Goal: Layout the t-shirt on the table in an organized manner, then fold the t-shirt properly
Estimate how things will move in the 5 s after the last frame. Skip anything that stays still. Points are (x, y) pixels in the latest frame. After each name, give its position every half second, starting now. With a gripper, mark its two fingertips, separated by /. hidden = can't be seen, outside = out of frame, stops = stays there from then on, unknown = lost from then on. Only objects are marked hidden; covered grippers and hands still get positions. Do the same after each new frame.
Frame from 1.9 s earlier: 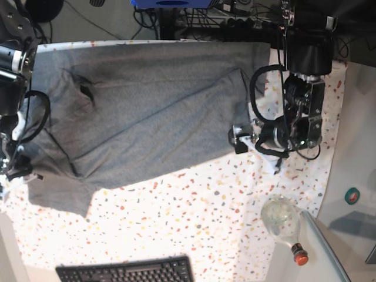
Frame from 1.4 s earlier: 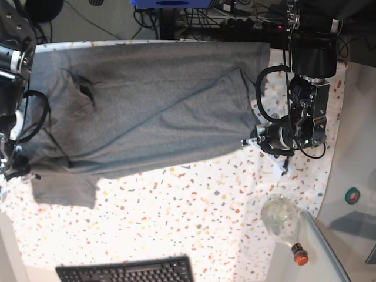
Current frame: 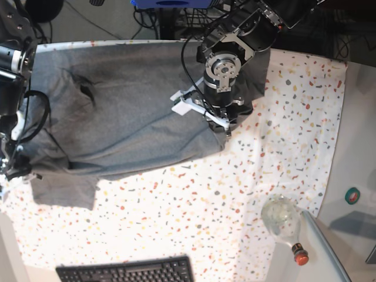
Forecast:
grey t-shirt: (128, 112) (128, 112) (128, 112) (128, 112) (135, 118) (142, 124) (143, 128) (140, 130) stops
robot's left gripper: (215, 131)/(214, 130) (214, 132)/(213, 127) (242, 166)/(215, 149) (258, 140)/(239, 138) (244, 133)/(243, 133) (255, 200)/(254, 200) (249, 204)/(248, 204) (272, 218)/(237, 213) (306, 145)/(273, 153) (289, 61)/(261, 69) (280, 62)/(252, 71)
robot's right gripper: (20, 176)/(19, 176) (20, 176)/(19, 176) (19, 176)/(19, 175) (20, 176)/(19, 176) (20, 176)/(19, 176) (23, 216)/(22, 216) (27, 217)/(26, 217) (24, 225)/(8, 220) outside outside outside

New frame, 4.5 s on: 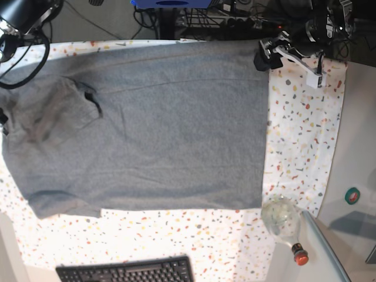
grey t-shirt: (139, 130) (139, 130) (139, 130) (139, 130) (139, 130) (139, 130) (137, 130) (133, 132) stops
robot's left gripper: (289, 61)/(261, 69) (280, 62)/(252, 71) (263, 68)/(262, 69) (267, 69)/(265, 69) (312, 65)/(292, 73) (272, 106)/(272, 106) (236, 113)/(236, 113) (232, 139)/(232, 139) (244, 130)/(244, 130) (207, 76)/(207, 76) (228, 63)/(228, 63)
robot's right gripper: outside outside outside outside outside (7, 140)/(7, 140) outside outside outside outside outside

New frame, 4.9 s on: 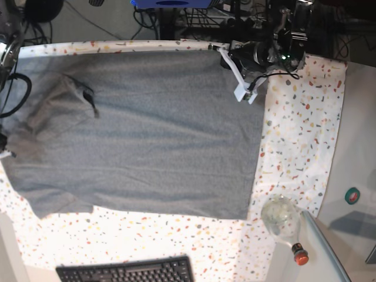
grey t-shirt: (130, 133) (135, 132) (147, 127) (150, 126) (150, 126) (150, 126) (153, 126) (157, 126) stops
robot's left gripper: (226, 63)/(226, 63) (253, 67)/(252, 67) (267, 68)/(267, 68) (260, 86)/(260, 86) (271, 90)/(271, 90) (271, 90)/(271, 90) (271, 89)/(271, 89) (272, 96)/(272, 96) (275, 92)/(275, 92) stops
robot's right gripper: outside (0, 175)/outside (2, 163)/outside (9, 159)/outside (25, 154)/(11, 147) (18, 159)/(18, 159) (23, 139)/(22, 139) (36, 132)/(21, 127) (37, 165)/(19, 154) (56, 163)/(38, 154) (44, 166)/(44, 165)

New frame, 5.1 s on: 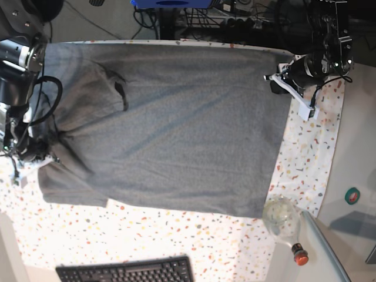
grey t-shirt: (157, 126) (156, 126) (156, 126) (157, 125) (157, 112) (157, 109) (156, 108) (155, 107) (156, 107) (153, 122) (147, 135)
robot's left gripper: (275, 92)/(274, 92) (291, 124)/(274, 128) (287, 149)/(263, 154) (275, 155)/(274, 155) (296, 131)/(295, 131) (302, 94)/(278, 96) (303, 140)/(275, 146) (295, 135)/(268, 142) (277, 142)/(277, 142) (275, 189)/(275, 189) (279, 210)/(278, 210)
robot's right gripper: (43, 166)/(42, 166) (33, 181)/(32, 181) (33, 185)/(32, 184) (33, 183)/(32, 183) (33, 183)/(32, 183) (34, 184)/(33, 184) (34, 184)/(33, 184) (33, 184)/(32, 183) (33, 183)/(33, 183) (29, 198)/(28, 197) (29, 209)/(29, 209)

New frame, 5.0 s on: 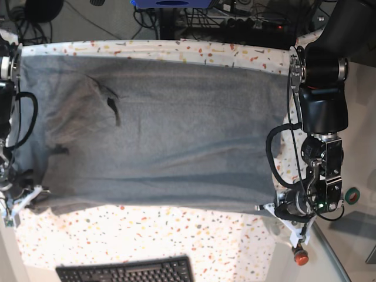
grey t-shirt: (147, 135) (147, 133) (149, 135) (147, 133) (143, 122) (144, 117) (146, 111) stops
robot's left gripper: (279, 210)/(278, 210) (276, 208)/(276, 208) (274, 223)/(274, 223) (273, 203)/(272, 203) (290, 169)/(289, 169) (285, 149)/(285, 149) (292, 141)/(291, 142) (288, 118)/(288, 118) (289, 116)/(288, 116) (294, 123)/(294, 123) (293, 122)/(293, 122)
robot's right gripper: (29, 209)/(29, 209) (35, 197)/(35, 197) (37, 200)/(37, 200) (37, 188)/(37, 188) (35, 179)/(34, 179) (28, 160)/(27, 160) (27, 144)/(27, 144) (27, 132)/(26, 132) (31, 129)/(30, 129) (34, 121)/(33, 121) (36, 115)/(35, 115)

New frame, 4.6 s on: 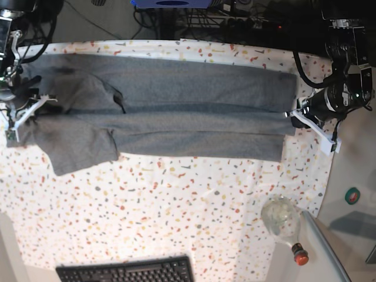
robot's left gripper: (295, 126)/(295, 126) (296, 123)/(295, 123) (311, 121)/(285, 126) (278, 111)/(278, 111) (283, 103)/(283, 103) (284, 105)/(284, 105) (302, 107)/(302, 107) (302, 107)/(302, 107) (328, 104)/(328, 104) (330, 106)/(330, 106) (330, 107)/(330, 107)
robot's right gripper: (33, 122)/(32, 121) (36, 115)/(35, 115) (29, 129)/(14, 127) (12, 153)/(12, 153) (8, 128)/(8, 128) (40, 176)/(24, 171) (60, 176)/(37, 170) (55, 170)/(44, 166) (52, 171)/(52, 171) (56, 121)/(55, 121) (70, 102)/(70, 102)

